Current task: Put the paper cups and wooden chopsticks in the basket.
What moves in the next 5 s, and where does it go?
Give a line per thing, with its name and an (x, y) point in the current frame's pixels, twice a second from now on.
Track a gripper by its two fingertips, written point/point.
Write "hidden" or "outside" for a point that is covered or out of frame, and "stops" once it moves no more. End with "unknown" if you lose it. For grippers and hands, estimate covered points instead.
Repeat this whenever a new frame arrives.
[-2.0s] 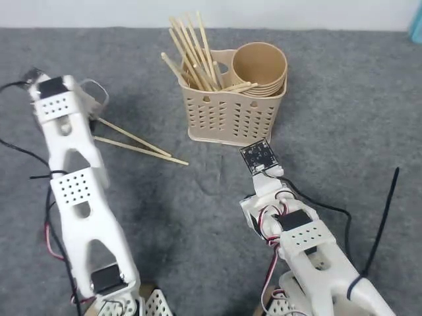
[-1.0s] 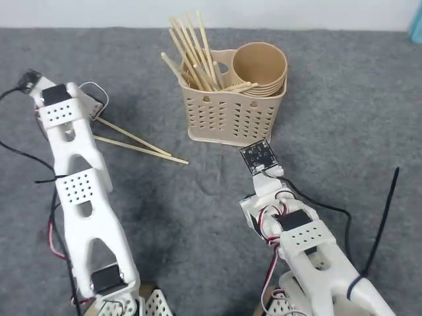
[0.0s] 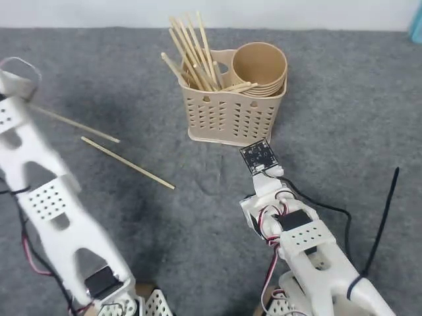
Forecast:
wooden chopstick: (69, 121) (30, 119) (74, 115) (118, 70) (170, 25) hidden hidden (210, 82) stops
left gripper: (24, 106)/(27, 103) outside (20, 80)/(24, 76) (73, 24)/(80, 22) (131, 2)/(145, 3) (151, 11)/(183, 18) (171, 21)/(221, 33) (139, 49)/(189, 57) (51, 130)/(67, 128) (50, 196)/(59, 193) (65, 206)/(73, 203)
right gripper: (249, 199)/(255, 196) (249, 199)/(255, 196) (249, 199)/(255, 196) (249, 199)/(255, 196) (249, 199)/(255, 196) (249, 199)/(255, 196) (249, 199)/(255, 196) (249, 199)/(255, 196) (238, 205)/(244, 201) (204, 206)/(212, 198) (162, 188)/(172, 176)

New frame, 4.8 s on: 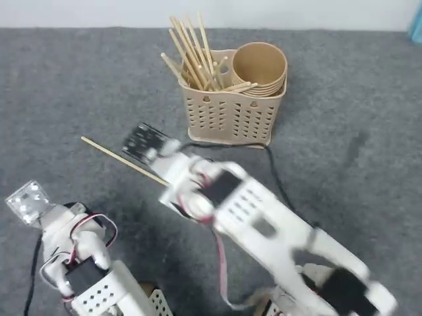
wooden chopstick: (128, 163) (128, 163) (130, 165) (113, 139) (103, 99) (140, 104) (168, 78) (193, 41) (207, 23) (206, 30) hidden
left gripper: (65, 206)/(73, 203) (65, 206)/(73, 203) (65, 206)/(73, 203) (65, 206)/(73, 203) (65, 206)/(73, 203) (65, 206)/(73, 203) (79, 199)/(87, 196) (98, 190)/(106, 188) (108, 185)/(115, 182) stops
right gripper: (175, 195)/(185, 183) (142, 178)/(152, 166) (137, 172)/(142, 167) (121, 146)/(125, 143) (109, 110)/(116, 105) (150, 120)/(158, 115) (174, 87)/(182, 82) (191, 39)/(199, 35) (200, 10)/(208, 7) (200, 7)/(216, 4) (236, 10)/(253, 8)

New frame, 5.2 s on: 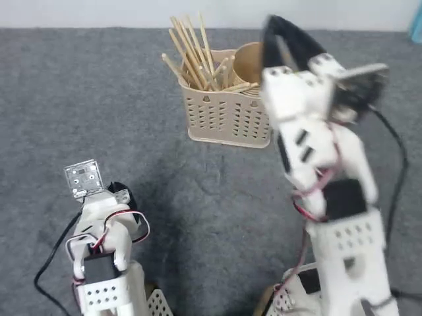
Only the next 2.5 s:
left gripper: (106, 185)/(113, 182) (106, 185)/(113, 182) (115, 190)/(123, 188) (117, 195)/(124, 193) stops
right gripper: (269, 17)/(275, 15) (297, 122)/(303, 119) (276, 192)/(283, 190) (290, 217)/(297, 216) (310, 223)/(316, 223) (310, 223)/(316, 223)

